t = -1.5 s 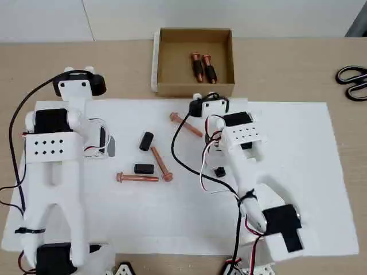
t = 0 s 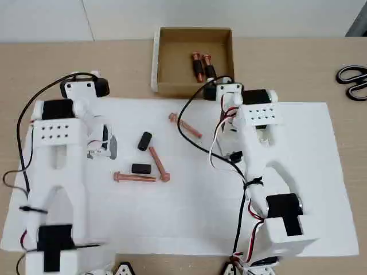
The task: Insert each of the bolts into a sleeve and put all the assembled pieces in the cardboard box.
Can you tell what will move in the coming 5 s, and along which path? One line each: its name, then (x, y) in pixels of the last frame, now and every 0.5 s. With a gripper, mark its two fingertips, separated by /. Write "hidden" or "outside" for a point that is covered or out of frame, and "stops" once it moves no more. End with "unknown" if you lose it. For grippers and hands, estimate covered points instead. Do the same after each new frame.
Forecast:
copper bolt: (185, 125) (185, 125) (185, 125) (185, 125) (185, 125) (183, 127) (174, 117) (173, 99) (176, 91) (168, 87) (169, 71)
black sleeve: (236, 155) (256, 151) (277, 147) hidden hidden hidden hidden hidden (244, 146) hidden (229, 139)
left gripper: (90, 157)/(113, 158) (123, 138)/(146, 136) (157, 119)/(179, 114) (167, 127)/(186, 115) (172, 129)/(187, 117) (174, 127)/(184, 120) (169, 111)/(176, 109) (169, 88)/(178, 88) (173, 75)/(183, 76) (164, 72)/(175, 73) (165, 58)/(176, 59)
right gripper: (241, 154)/(229, 156) (262, 151)/(250, 151) (283, 147)/(270, 146) (292, 145)/(279, 144) (292, 145)/(279, 144) (292, 145)/(279, 144) (292, 143)/(279, 142) (276, 142)/(262, 144) (252, 151)/(238, 158) (249, 156)/(235, 162) (240, 141)/(225, 146)

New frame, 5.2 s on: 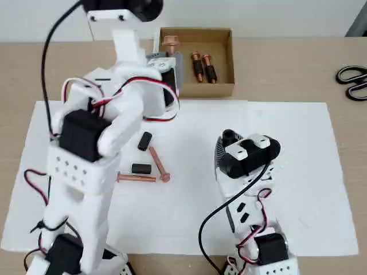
copper bolt: (170, 64) (155, 59) (161, 80) (173, 103) (188, 111) (202, 118) (204, 120) (202, 122) (200, 123) (197, 130) (196, 134)
black sleeve: (229, 139) (216, 142) (208, 144) (203, 146) (203, 147) (202, 148) (201, 148) stops
left gripper: (166, 53)/(177, 53) (150, 48)/(163, 49) (157, 70)/(169, 71) (170, 95)/(180, 96) (184, 103)/(194, 103) (199, 110)/(209, 111) (200, 113)/(210, 115) (198, 115)/(207, 117) (196, 117)/(205, 119) (191, 126)/(201, 128) (190, 129)/(201, 132)
right gripper: (237, 135)/(221, 139) (223, 138)/(207, 142) (216, 140)/(200, 145) (211, 142)/(195, 147) (210, 143)/(194, 148) (209, 144)/(194, 149) (209, 145)/(194, 150) (208, 146)/(193, 151) stops

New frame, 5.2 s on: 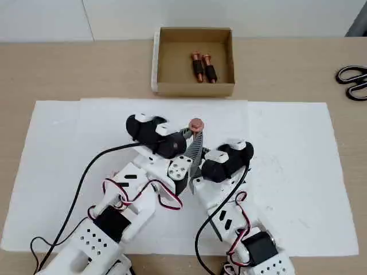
copper bolt: (196, 133) (197, 136) (196, 142) (196, 143) (212, 142) (228, 142) (238, 119) (238, 64) (226, 54) (220, 65) (223, 70)
black sleeve: (199, 148) (199, 148) (197, 148) (197, 148) (212, 146) (228, 145) (237, 122) (237, 66) (226, 56) (221, 67) (223, 72)
left gripper: (191, 129)/(201, 132) (192, 132)/(202, 136) (190, 138)/(200, 141) (188, 139)/(200, 143) (144, 135)/(160, 136) (99, 131)/(120, 129) (66, 136)/(90, 131) (51, 152)/(76, 146) (45, 159)/(70, 152) (45, 160)/(71, 154) (46, 162)/(72, 157)
right gripper: (206, 147)/(192, 151) (206, 147)/(192, 151) (205, 147)/(191, 152) (204, 147)/(190, 152) (220, 145)/(205, 148) (235, 142)/(220, 143) (245, 119)/(229, 119) (244, 65)/(231, 64) (232, 56)/(220, 55) (216, 71)/(202, 72) (200, 82)/(184, 86)

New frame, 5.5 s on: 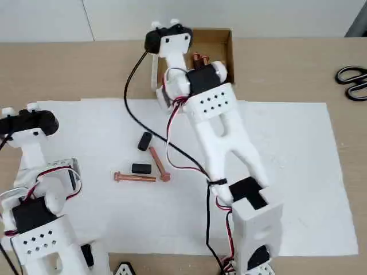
right gripper: (185, 94)/(166, 100) (151, 126)/(134, 126) (151, 135)/(135, 132) (151, 140)/(134, 137) (150, 142)/(133, 139) (149, 142)/(132, 141) (149, 143)/(132, 143) (149, 144)/(132, 144) (149, 140)/(132, 140) (146, 143)/(133, 142) (146, 136)/(135, 135)

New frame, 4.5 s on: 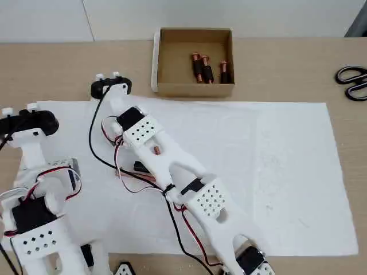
black sleeve: hidden hidden hidden hidden (201, 131) (199, 139) (198, 148) (198, 152) (201, 153) (229, 140) (247, 132)
left gripper: (48, 164)/(74, 160) (48, 164)/(74, 160) (48, 164)/(74, 160) (49, 166)/(76, 162) (49, 166)/(76, 162) (49, 166)/(76, 162) (49, 166)/(76, 162) (49, 166)/(76, 162) (49, 166)/(76, 162) (70, 156)/(96, 151) (91, 158)/(115, 150)
right gripper: (146, 143)/(133, 142) (146, 136)/(135, 135) (154, 115)/(142, 115) (191, 95)/(179, 96) (203, 119)/(191, 121) (205, 137)/(193, 140) (204, 146)/(192, 150) (203, 151)/(192, 154) (206, 151)/(195, 155) (235, 139)/(223, 141) (253, 132)/(240, 134)

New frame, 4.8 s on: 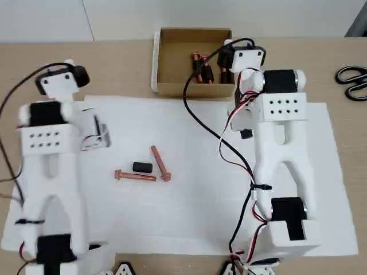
copper bolt: (135, 176) (135, 176) (135, 176) (133, 175) (121, 169) (109, 162) (110, 168) (112, 171) (110, 167) (107, 160) (110, 142)
black sleeve: (142, 167) (142, 167) (143, 166) (144, 159) stops
left gripper: (83, 150)/(108, 144) (105, 170)/(125, 158) (123, 186)/(138, 170) (123, 185)/(136, 170) (114, 172)/(125, 164) (105, 159)/(113, 158) (107, 162)/(115, 164) (110, 164)/(117, 166) (108, 159)/(116, 161) (106, 152)/(114, 154) (107, 133)/(118, 135)
right gripper: (252, 132)/(240, 133) (254, 132)/(242, 134) (256, 132)/(243, 134) (256, 132)/(243, 134) (256, 132)/(243, 134) (256, 132)/(243, 134) (256, 132)/(243, 134) (255, 135)/(243, 137) (257, 132)/(244, 134) (259, 122)/(246, 125) (259, 122)/(245, 126)

